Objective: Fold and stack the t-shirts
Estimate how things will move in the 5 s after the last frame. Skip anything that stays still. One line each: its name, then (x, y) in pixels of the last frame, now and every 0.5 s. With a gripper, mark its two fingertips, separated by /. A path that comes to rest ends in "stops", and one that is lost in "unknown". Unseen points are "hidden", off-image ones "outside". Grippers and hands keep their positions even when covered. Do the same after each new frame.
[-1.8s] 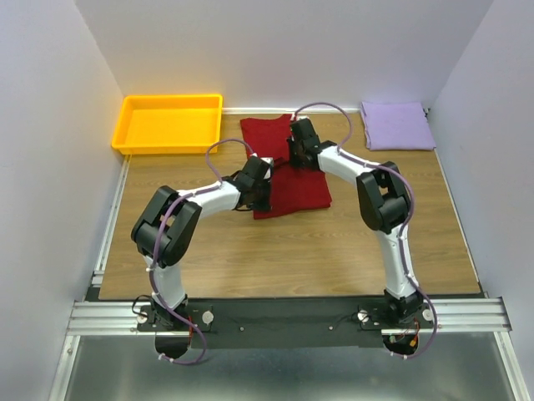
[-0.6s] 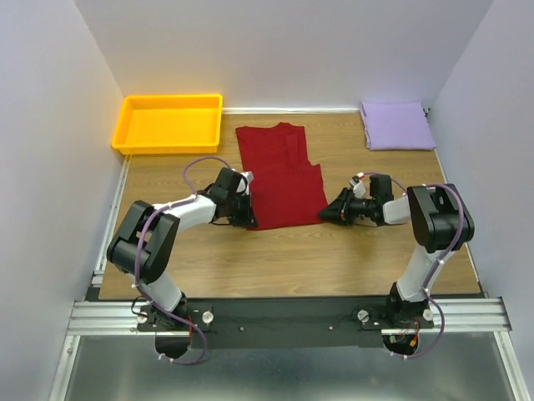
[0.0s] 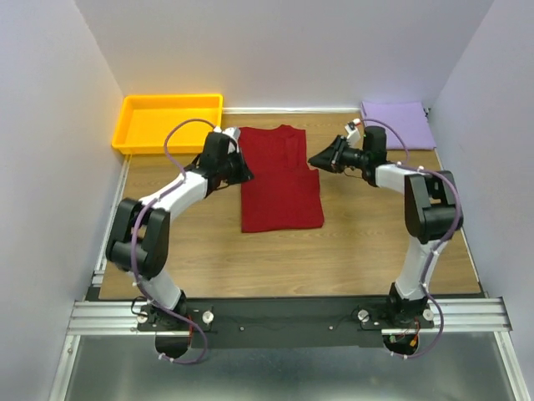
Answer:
red t-shirt: (279, 180) (279, 180) (279, 180) (279, 180) (279, 180) (279, 180) (279, 180) (279, 180) (279, 180) (277, 204) (278, 216)
robot's left gripper: (253, 176)/(253, 176) (247, 178)/(247, 178) (236, 175)/(244, 174) (227, 208)/(243, 207) (228, 214)/(244, 214) (228, 216)/(243, 216) (229, 221)/(244, 221) (235, 223)/(248, 223) (242, 228)/(251, 229) (251, 238)/(251, 238) (254, 276)/(254, 276)
robot's right gripper: (309, 162)/(310, 164) (303, 167)/(304, 170) (314, 161)/(320, 166) (314, 225)/(326, 226) (314, 227)/(325, 227) (313, 224)/(324, 225) (315, 225)/(320, 225) (316, 224)/(316, 224) (316, 224)/(316, 224) (320, 233)/(320, 233) (325, 268)/(325, 268)

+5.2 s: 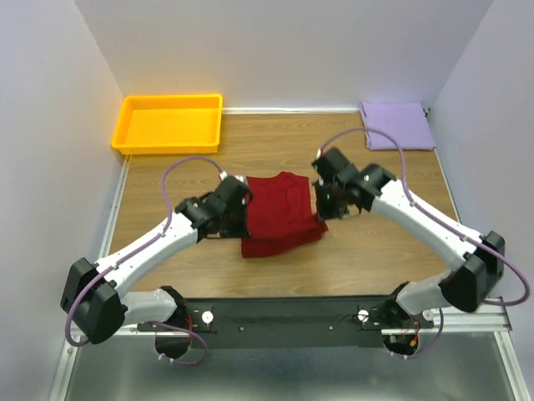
red t-shirt: (279, 214) (280, 201) (279, 191) (279, 191) (282, 219) (282, 225) (279, 211) (276, 204) (280, 199) stops
robot's left gripper: (247, 235)/(247, 235) (237, 184)/(237, 184) (238, 178)/(238, 178) (240, 181)/(240, 181) (250, 254)/(250, 254) (254, 280)/(254, 280) (233, 184)/(233, 184) (239, 180)/(239, 180) (250, 167)/(250, 167) (239, 172)/(242, 171) (245, 175)/(252, 175)
robot's right gripper: (319, 219)/(319, 219) (309, 160)/(309, 160) (304, 159)/(304, 159) (313, 177)/(313, 177) (326, 249)/(326, 249) (332, 272)/(332, 272) (304, 179)/(304, 179) (311, 190)/(311, 190) (320, 188)/(320, 188) (316, 178)/(320, 178) (312, 171)/(319, 173)

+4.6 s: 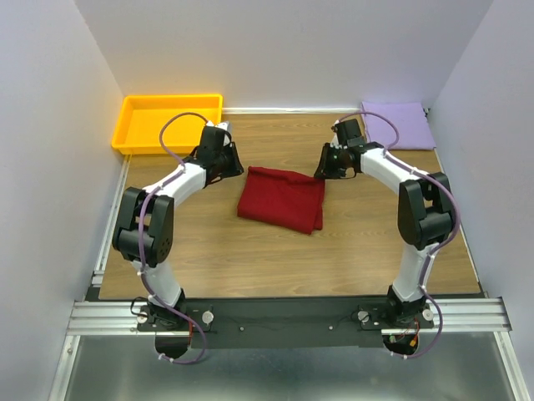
red t-shirt: (281, 200) (281, 200) (285, 196) (290, 191) stops
robot's left gripper: (238, 170)/(243, 170) (249, 175)/(256, 175) (270, 166)/(273, 166) (260, 164)/(264, 163) (266, 188)/(271, 188) (249, 217)/(253, 215) (196, 164)/(214, 162) (178, 172)/(201, 170) (182, 172)/(206, 171) (250, 161)/(271, 170) (325, 195)/(335, 210)
robot's right gripper: (316, 176)/(320, 177) (310, 172)/(316, 173) (299, 180)/(303, 183) (307, 165)/(310, 169) (299, 195)/(302, 199) (303, 208)/(306, 213) (256, 198)/(260, 203) (252, 193)/(256, 198) (240, 207)/(245, 212) (299, 156)/(309, 161) (370, 180)/(389, 192)

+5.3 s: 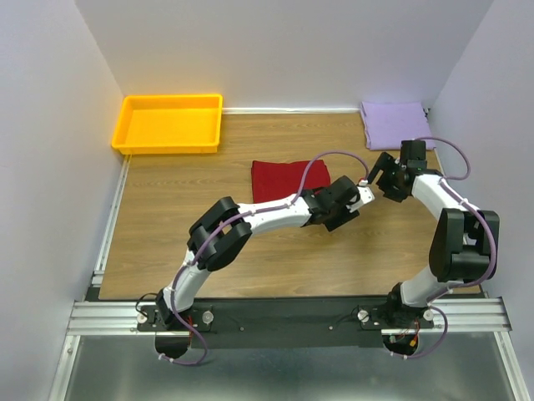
red t-shirt: (292, 191) (292, 191) (292, 191) (291, 192) (289, 192) (292, 190) (323, 156) (352, 133) (373, 125) (388, 122) (397, 123)
robot's left gripper: (327, 207)/(335, 221) (326, 217)/(326, 218) (325, 211)/(325, 211) (321, 207)/(321, 207) (324, 205)/(324, 205) (315, 181)/(333, 198) (213, 168)/(237, 170) (200, 194)/(223, 194) (203, 193)/(225, 194) (206, 194)/(227, 195) (212, 194)/(233, 196)
robot's right gripper: (365, 182)/(383, 194) (358, 184)/(375, 196) (334, 184)/(347, 195) (308, 188)/(318, 197) (304, 194)/(310, 200) (311, 190)/(311, 190) (341, 149)/(342, 148) (375, 126)/(376, 126) (394, 107)/(394, 107) (410, 115)/(411, 114) (421, 121)/(422, 121)

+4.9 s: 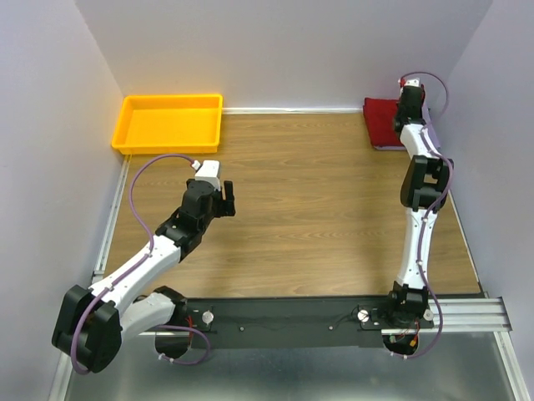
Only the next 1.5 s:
red t-shirt: (395, 123) (407, 123) stops
robot's left gripper: (211, 195)/(233, 196) (213, 193)/(234, 195) (201, 182)/(224, 183) (133, 173)/(160, 166)
robot's right gripper: (416, 121)/(417, 121) (435, 120)/(453, 121) (449, 104)/(478, 114) (435, 127)/(467, 140)

